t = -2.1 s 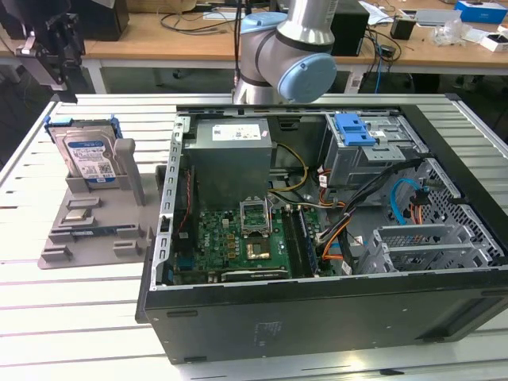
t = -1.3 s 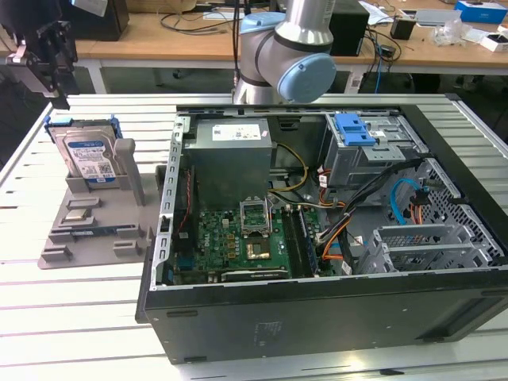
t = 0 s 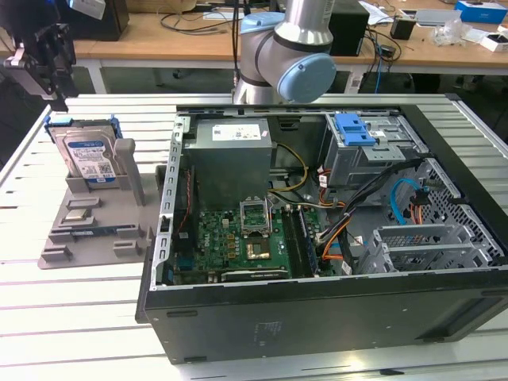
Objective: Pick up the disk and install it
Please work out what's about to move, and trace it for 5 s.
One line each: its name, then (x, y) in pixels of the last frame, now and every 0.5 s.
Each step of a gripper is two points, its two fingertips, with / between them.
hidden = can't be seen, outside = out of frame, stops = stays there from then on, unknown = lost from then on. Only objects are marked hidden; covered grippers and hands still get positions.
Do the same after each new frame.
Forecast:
black robot gripper: (60, 110)/(71, 96) (61, 112)/(72, 98) (61, 115)/(72, 101) (61, 120)/(72, 106) (61, 125)/(72, 110) (62, 130)/(73, 115) (64, 136)/(75, 121) (68, 143)/(77, 128) (69, 145)/(77, 131) (70, 146)/(77, 133) (71, 147)/(77, 136)

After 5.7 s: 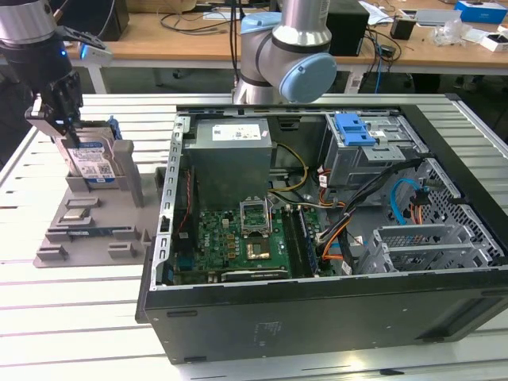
hard disk in blue caddy: (89, 155) (89, 155) (89, 155) (89, 154) (87, 150) (85, 146) (83, 141) (82, 136) (80, 131) (78, 126) (76, 121)
black robot gripper: (72, 148)/(76, 139) (72, 148)/(76, 139) (72, 148)/(76, 139) (72, 147)/(76, 138) (70, 142)/(74, 134) (68, 138)/(72, 129) (65, 132)/(69, 123) (63, 127)/(67, 119) (60, 121)/(64, 113) (57, 114)/(61, 106) (54, 109)/(59, 100)

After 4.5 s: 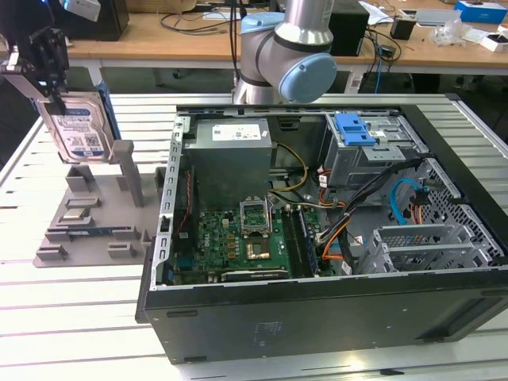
hard disk in blue caddy: (78, 126) (76, 121) (74, 116) (72, 111) (71, 107) (70, 105) (68, 99) (65, 94) (63, 88) (61, 85) (60, 80)
black robot gripper: (57, 114)/(61, 106) (54, 109)/(59, 100) (51, 103)/(56, 94) (49, 98)/(53, 89) (47, 94)/(52, 86) (45, 91)/(50, 82) (43, 85)/(47, 77) (39, 79)/(44, 70) (36, 73)/(42, 64) (34, 68)/(39, 60) (31, 63)/(37, 54)

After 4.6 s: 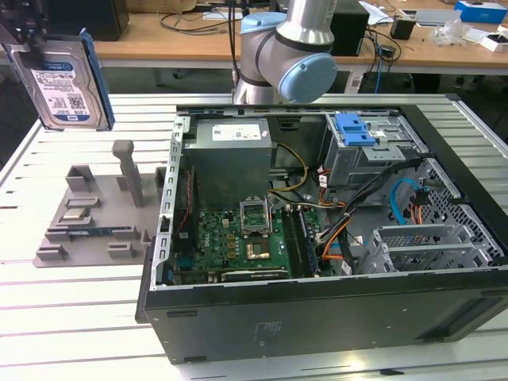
hard disk in blue caddy: (61, 84) (59, 79) (57, 73) (55, 69) (53, 64) (52, 59) (50, 55) (48, 48) (44, 38) (43, 34) (42, 29)
black robot gripper: (33, 67)/(39, 59) (30, 62)/(36, 53) (28, 56)/(33, 47) (25, 51)/(31, 42) (22, 45)/(28, 37) (20, 40)/(26, 31) (18, 36)/(24, 27) (13, 28)/(20, 19) (8, 17)/(15, 8) (6, 12)/(13, 5) (5, 6)/(12, 2)

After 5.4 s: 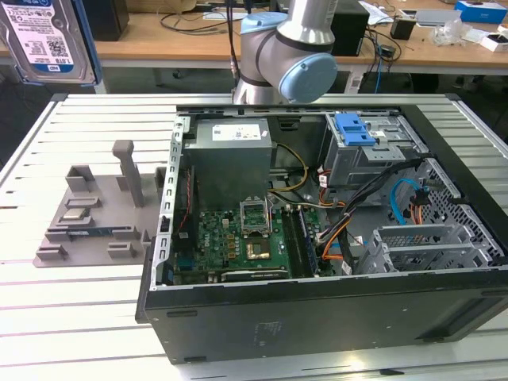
hard disk in blue caddy: (41, 25) (60, 25) (78, 25) (93, 26) (116, 26) (135, 26) (152, 26) (168, 26) (187, 26) (210, 26) (226, 27)
black robot gripper: (3, 2)/(10, 0) outside outside outside outside outside outside outside outside outside (210, 5)/(211, 0)

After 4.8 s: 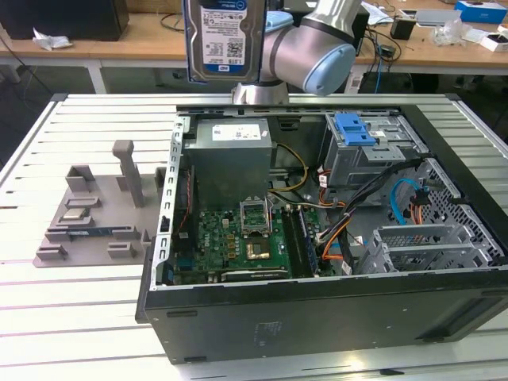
hard disk in blue caddy: (225, 26) (229, 29) (231, 32) (232, 36) (233, 40) (234, 43) (234, 45) (235, 47) (236, 50) (236, 55) (237, 62)
black robot gripper: (209, 4)/(210, 0) (213, 6)/(214, 0) (215, 9)/(216, 2) (216, 13)/(216, 5) (216, 17)/(217, 8) (216, 20)/(217, 10) (216, 22)/(217, 12) (217, 24)/(218, 15) (217, 27)/(218, 17) (218, 31)/(219, 22) (219, 38)/(220, 28)

